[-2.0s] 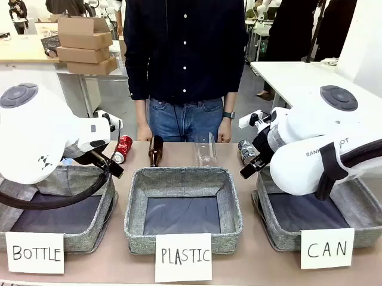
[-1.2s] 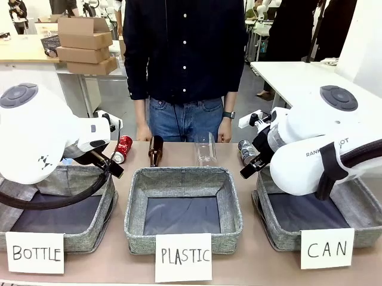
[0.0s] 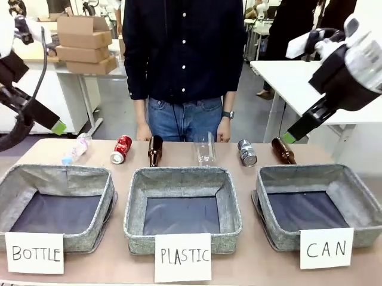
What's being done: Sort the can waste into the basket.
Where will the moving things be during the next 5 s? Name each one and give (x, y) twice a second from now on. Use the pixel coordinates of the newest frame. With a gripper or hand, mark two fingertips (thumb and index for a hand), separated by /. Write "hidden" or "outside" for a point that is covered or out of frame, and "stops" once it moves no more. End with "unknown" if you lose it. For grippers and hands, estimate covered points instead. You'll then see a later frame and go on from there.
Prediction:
brown glass bottle: (156, 151) (156, 151) (156, 151) (158, 140) (164, 112) (167, 1) (123, 70) (57, 202) (66, 211) (70, 212) (72, 213)
hand on the left: (150, 139)/(146, 145) (151, 138)/(147, 144) (154, 129)/(149, 136) (161, 117)/(152, 127) (173, 113)/(156, 123) (171, 4)/(162, 0) (135, 68)/(118, 71) (72, 190)/(39, 197) (92, 176)/(64, 182) (153, 140)/(148, 144) (142, 140)/(138, 145)
hand on the right: (218, 141)/(222, 144) (218, 141)/(222, 144) (217, 141)/(222, 144) (217, 141)/(221, 144) (217, 141)/(221, 144) (216, 141)/(220, 144) (217, 140)/(221, 143) (219, 140)/(223, 142) (216, 139)/(220, 142) (211, 139)/(216, 142) (206, 139)/(211, 142)
robot's left gripper: (62, 130)/(37, 113) (59, 105)/(59, 110) (24, 66)/(50, 96) (22, 67)/(48, 98) stops
robot's right gripper: (312, 120)/(288, 139) (317, 129)/(300, 122) (360, 111)/(369, 72) (358, 116)/(364, 78) (362, 116)/(369, 78) (318, 128)/(295, 110) (316, 144)/(286, 134) (307, 142)/(278, 134) (281, 141)/(255, 140) (261, 148)/(239, 148) (256, 152)/(237, 153)

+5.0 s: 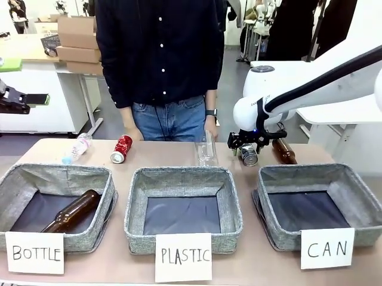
large clear plastic bottle: (205, 152) (204, 151) (202, 150) (200, 148) (187, 28) (180, 30) (169, 146) (181, 212) stops
black and silver can: (248, 153) (249, 150) (250, 148) (252, 146) (302, 141) (334, 171) (328, 179) (300, 212) stops
hand on the left: (142, 140)/(138, 145) (145, 140)/(141, 145) (149, 140)/(145, 145) (152, 140)/(148, 145) (152, 141)/(147, 146) (151, 141)/(147, 146) (150, 140)/(146, 146) (150, 139)/(146, 145) (149, 140)/(145, 145) (144, 140)/(140, 145) (141, 140)/(136, 145)
hand on the right: (206, 139)/(211, 142) (200, 139)/(208, 142) (194, 139)/(205, 143) (187, 139)/(202, 144) (198, 34)/(178, 34) (173, 31)/(189, 30) (170, 137)/(184, 160) (176, 184)/(174, 202) (203, 153)/(205, 160) (210, 141)/(214, 144) (208, 141)/(212, 144)
robot's right gripper: (256, 152)/(237, 153) (254, 156)/(244, 157) (255, 156)/(246, 156) (256, 150)/(246, 150) (312, 146)/(300, 146) (339, 181)/(327, 182) (345, 176)/(321, 179) (345, 173)/(318, 176) (331, 164)/(308, 158) (315, 120)/(314, 92) (315, 131)/(307, 108)

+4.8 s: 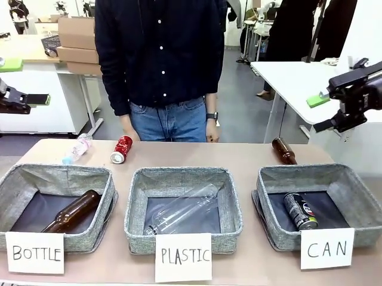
brown glass bottle: (285, 153) (285, 153) (285, 153) (285, 154) (224, 107) (209, 74) (194, 41) (179, 8) (111, 80) (43, 153) (36, 207)
hand on the left: (139, 140)/(135, 145) (143, 140)/(138, 145) (149, 140)/(145, 145) (152, 139)/(148, 145) (151, 139)/(147, 145) (158, 94)/(161, 101) (166, 49)/(175, 58) (173, 4)/(189, 14) (112, 77)/(106, 84) (51, 150)/(23, 155) (79, 179)/(55, 186)
hand on the right: (208, 141)/(212, 144) (208, 141)/(213, 144) (255, 143)/(271, 141) (276, 156)/(294, 155) (215, 108)/(229, 112) (206, 73)/(208, 81) (197, 38)/(188, 49) (189, 3)/(168, 18) (199, 72)/(191, 80) (210, 141)/(214, 143) (209, 140)/(212, 143)
robot's left gripper: (22, 68)/(48, 98) (22, 68)/(48, 98) (22, 68)/(48, 98) (75, 82)/(73, 100) (101, 113)/(80, 112) (106, 111)/(86, 112) (41, 83)/(33, 85) outside outside outside outside

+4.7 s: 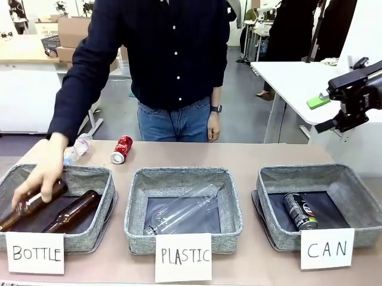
brown glass bottle: (33, 204) (38, 209) (44, 213) stops
dented red can: (121, 150) (121, 150) (121, 150) (121, 150) (121, 150) (122, 150) (123, 150) (125, 150) (124, 150) (124, 145) (124, 138)
hand on the left: (46, 200)/(14, 207) (101, 166)/(82, 171) (155, 131)/(150, 135) (146, 136)/(142, 141) (139, 140)/(135, 145) outside (150, 139)/(146, 145) stops
hand on the right: (209, 139)/(212, 142) (209, 140)/(212, 143) (208, 142)/(213, 145) (204, 141)/(209, 144) (201, 141)/(206, 144) (203, 141)/(207, 144) stops
robot's left gripper: outside outside outside (84, 98)/(62, 92) (124, 124)/(104, 119) (131, 149)/(113, 146) (136, 155)/(118, 153) (133, 153)/(121, 151) (129, 153)/(124, 152) (126, 153)/(126, 153) (130, 141)/(121, 140)

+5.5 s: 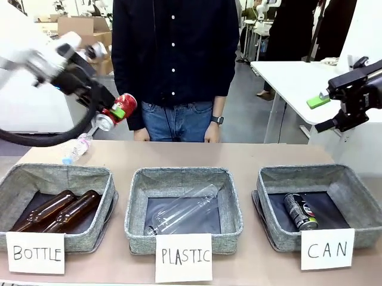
black and silver can: (300, 212) (300, 212) (300, 212) (300, 212) (300, 212) (300, 212) (303, 211) (314, 206) (316, 204) stops
dented red can: (116, 112) (39, 115) (63, 116) (178, 119) (277, 140) (311, 161) (313, 182) (305, 219) stops
small water bottle with blue cap: (78, 149) (78, 149) (77, 149) (122, 109) (160, 33) (173, 2) stops
hand on the left: (149, 139)/(145, 145) (143, 125)/(140, 129) (103, 142)/(85, 142) (133, 109)/(114, 107) (165, 34)/(159, 38) (176, 4)/(175, 11) (178, 5)/(178, 13) (177, 5)/(177, 13) (177, 4)/(177, 12) (175, 6)/(175, 15) (177, 8)/(168, 5)
robot's left gripper: (119, 114)/(113, 116) (40, 121)/(48, 121) (58, 122)/(63, 122) (171, 126)/(173, 123) (284, 138)/(282, 130) (318, 180)/(315, 169) (317, 187)/(313, 174) (319, 199)/(314, 175) (293, 182)/(287, 162) (199, 144)/(195, 138) (94, 112)/(110, 129)
robot's right gripper: (316, 129)/(308, 105) (316, 129)/(309, 105) (316, 129)/(309, 106) (319, 130)/(311, 107) outside outside outside outside outside (379, 141)/(354, 123) (284, 128)/(276, 93)

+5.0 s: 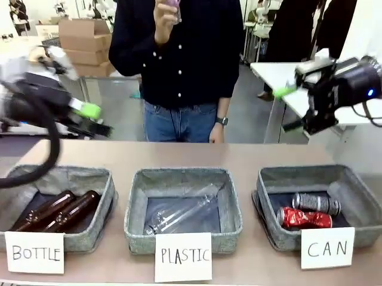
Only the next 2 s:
small water bottle with blue cap: (173, 4) (159, 94) (146, 208) (147, 212) (147, 214)
hand on the left: (177, 8)/(168, 5) (171, 88)/(158, 95) (158, 179)/(147, 189) (150, 151)/(144, 158) (144, 141)/(140, 146)
hand on the right: (210, 142)/(215, 145) (216, 141)/(220, 143) (218, 141)/(222, 143) (212, 141)/(217, 143) (209, 141)/(213, 144)
robot's left gripper: (94, 112)/(110, 129) (53, 90)/(81, 113) (64, 96)/(90, 118) stops
robot's right gripper: (284, 128)/(276, 93) (296, 105)/(300, 59) (288, 110)/(289, 65) stops

